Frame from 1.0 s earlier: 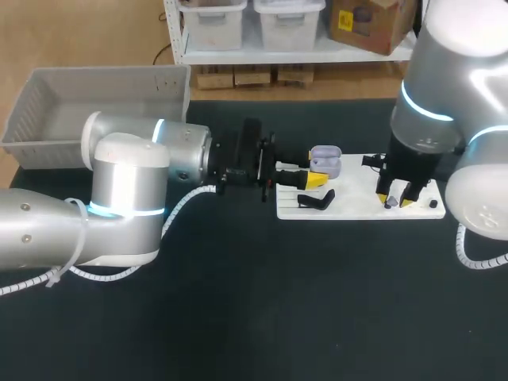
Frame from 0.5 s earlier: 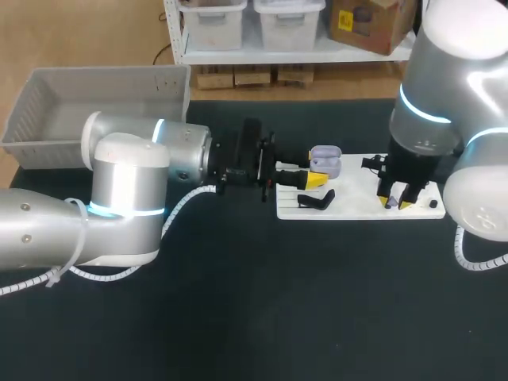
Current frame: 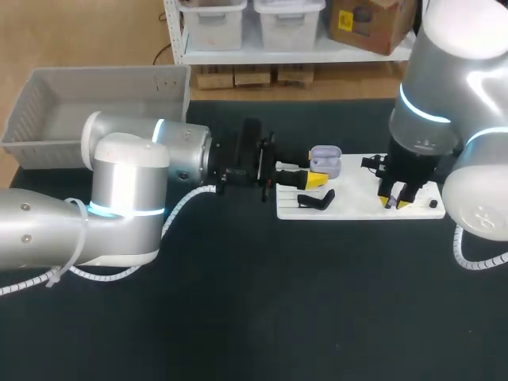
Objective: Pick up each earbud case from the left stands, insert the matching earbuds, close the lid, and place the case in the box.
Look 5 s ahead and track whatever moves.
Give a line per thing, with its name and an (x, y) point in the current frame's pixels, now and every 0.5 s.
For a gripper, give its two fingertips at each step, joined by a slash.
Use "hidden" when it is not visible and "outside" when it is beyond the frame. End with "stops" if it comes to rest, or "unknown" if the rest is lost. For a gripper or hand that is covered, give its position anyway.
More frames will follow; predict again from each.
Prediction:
purple earbud: (393, 202) (398, 186) (389, 171) (366, 157) (335, 153) (327, 154) (325, 156) (325, 157) (326, 155) (322, 156) (322, 156)
robot's right gripper: (389, 203)/(398, 205) (392, 188)/(401, 190) (385, 173)/(395, 172) (363, 159)/(374, 157) (328, 156)/(338, 153) (321, 157)/(330, 153) stops

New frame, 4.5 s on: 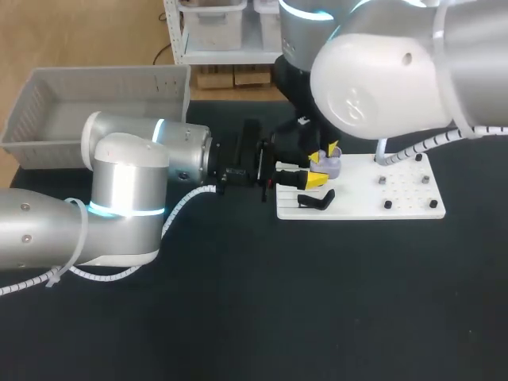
purple earbud case: (325, 162) (325, 162) (325, 162) (325, 162) (325, 162) (325, 162) (325, 162) (325, 163) (313, 158) (253, 119) (193, 80)
robot's left gripper: (327, 166)/(327, 177) (327, 166)/(327, 177) (327, 166)/(327, 177) (327, 166)/(327, 177) (327, 166)/(327, 177) (327, 166)/(327, 177) (327, 166)/(327, 177) (327, 166)/(327, 177) (327, 166)/(327, 176) (293, 137)/(294, 147) (194, 82)/(198, 93)
robot's right gripper: (317, 159)/(325, 154) (319, 158)/(327, 153) (318, 158)/(326, 154) (317, 159)/(326, 155) (312, 151)/(351, 135) (340, 121)/(393, 122) (338, 140)/(389, 143) (333, 156)/(384, 155) (346, 132)/(399, 132) (395, 133)/(447, 134) (400, 137)/(451, 138)

